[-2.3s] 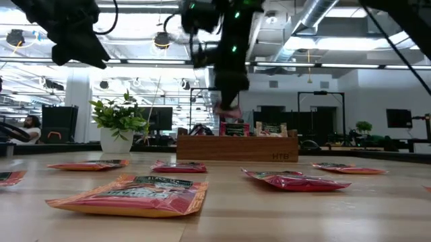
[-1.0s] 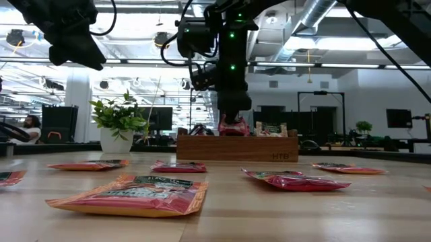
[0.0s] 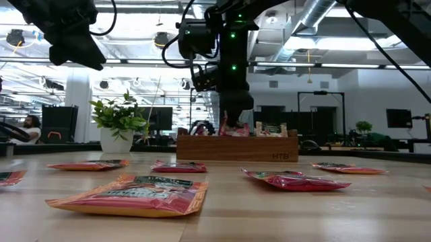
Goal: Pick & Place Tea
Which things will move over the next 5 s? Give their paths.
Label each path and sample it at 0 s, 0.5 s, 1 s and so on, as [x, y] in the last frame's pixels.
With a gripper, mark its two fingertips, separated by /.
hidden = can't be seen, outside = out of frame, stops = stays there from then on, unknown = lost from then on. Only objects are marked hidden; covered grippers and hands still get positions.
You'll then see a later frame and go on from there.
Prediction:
red tea packet: [234, 132] [236, 142] stops
red tea packet: [296, 181] [296, 181] [296, 181] [296, 181] [296, 181] [296, 181] [294, 179] [290, 177] [288, 177] [286, 177] [283, 177]
robot's left gripper: [103, 68]/[105, 62] [103, 68]/[105, 62] [102, 68]/[105, 62] [101, 72]/[102, 65] [102, 79]/[104, 73] stops
robot's right gripper: [232, 125]/[231, 123] [234, 124]/[233, 121] [243, 103]/[242, 101] [270, 59]/[266, 63] [288, 107]/[282, 110] [293, 148]/[287, 149] [290, 173]/[285, 173] [293, 182]/[290, 181] [294, 163]/[292, 163] [296, 163]/[290, 163] [291, 182]/[285, 180]

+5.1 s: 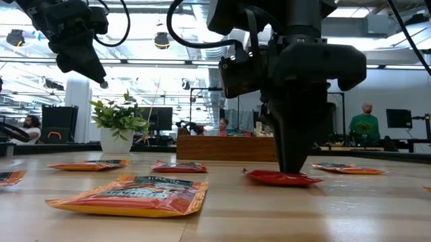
red tea packet: [283, 177] [268, 154] [253, 130] [241, 112] [237, 116] [233, 120] [233, 121] [233, 121] [234, 124] [236, 130] [238, 136]
robot's right gripper: [293, 185]/[288, 183] [288, 180]/[287, 179] [281, 138]/[281, 137] [242, 89]/[242, 89] [239, 98]/[239, 98] [235, 105]/[235, 105] [237, 106]/[237, 106] [238, 106]/[238, 106] [241, 106]/[241, 106] [242, 118]/[242, 118] [244, 118]/[244, 118]

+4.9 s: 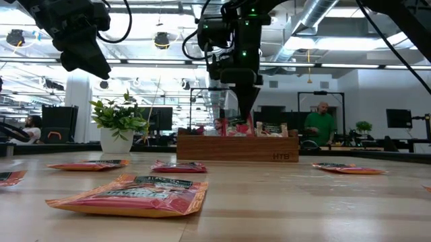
robot's left gripper: [109, 77]/[110, 71] [109, 77]/[110, 71] [109, 77]/[111, 71] [113, 71]/[114, 63] [152, 74]/[152, 64] [187, 105]/[188, 97] [181, 138]/[183, 135] [172, 150]/[174, 150] [165, 153]/[166, 153] [166, 153]/[168, 153] [164, 156]/[166, 157]
robot's right gripper: [244, 118]/[244, 118] [244, 118]/[244, 118] [245, 119]/[246, 118] [272, 69]/[271, 69] [318, 42]/[319, 48] [336, 46]/[336, 53] stops

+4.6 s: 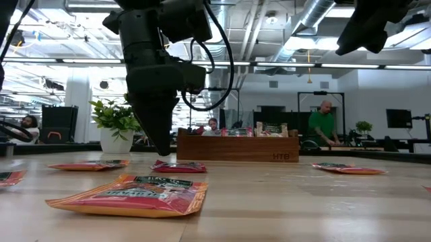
red tea packet: [179, 167] [180, 161] [180, 162] [180, 160] [178, 161] [193, 129] [207, 97] [238, 57] [235, 62] [241, 57] [251, 57]
robot's left gripper: [165, 154]/[167, 154] [162, 164]/[163, 165] [157, 174]/[158, 176] [158, 174]/[158, 174] [164, 152]/[164, 152] [170, 131]/[170, 131] [189, 79]/[189, 79] [221, 44]/[221, 44] [217, 50]/[217, 50] [222, 48]/[222, 48] [231, 45]/[231, 45]
robot's right gripper: [338, 47]/[337, 54] [337, 48]/[336, 55] [336, 47]/[335, 54] [336, 47]/[335, 54] [336, 47]/[335, 54] [336, 47]/[335, 54] [302, 24]/[303, 33] [266, 31]/[266, 39] [256, 41]/[258, 54] [253, 38]/[255, 50] [251, 35]/[253, 48]

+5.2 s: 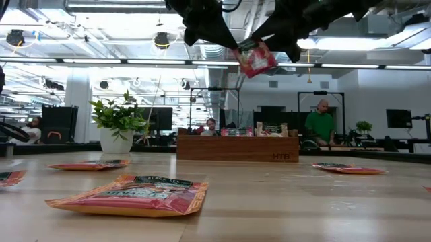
red tea packet: [255, 57] [253, 59] [255, 57] [255, 56] [255, 57] [250, 73] [239, 104] [233, 125] [235, 129] [236, 134] [236, 140]
robot's left gripper: [234, 46]/[234, 46] [235, 45]/[235, 45] [235, 47]/[235, 47] [234, 47]/[234, 47] [232, 50]/[235, 46] [179, 71]/[182, 72] [150, 85]/[154, 84] [129, 72]/[133, 68] stops
robot's right gripper: [252, 37]/[254, 48] [253, 42]/[254, 50] [254, 42]/[254, 42] [254, 41]/[254, 41] [254, 43]/[254, 43] [253, 57]/[253, 57] [239, 93]/[239, 93] [235, 109]/[235, 109] [239, 113]/[239, 113] [240, 115]/[240, 115] [239, 115]/[242, 117]

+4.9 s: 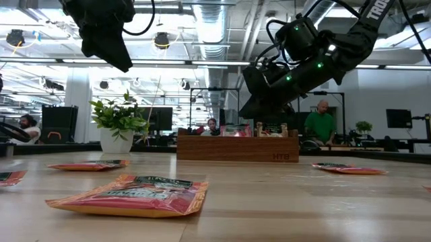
orange tea packet: [349, 169] [349, 169] [349, 169] [349, 169] [349, 169] [349, 169] [349, 169] [348, 169] [345, 168] [321, 145] [266, 90]
robot's left gripper: [128, 71]/[131, 67] [128, 71]/[132, 67] [127, 71]/[130, 67] [129, 70]/[132, 65] [128, 70]/[131, 64] [128, 70]/[131, 64] [128, 70]/[131, 64] [129, 70]/[131, 64] [129, 70]/[131, 64] [134, 65]/[136, 59] [152, 42]/[153, 30]
robot's right gripper: [239, 115]/[242, 117] [234, 110]/[238, 112] [277, 102]/[278, 102] [334, 111]/[333, 111] [352, 149]/[350, 148] [356, 152]/[349, 150] [350, 156]/[344, 155] [352, 171]/[348, 170] [353, 172]/[352, 172] [348, 164]/[348, 164] [290, 90]/[290, 90]

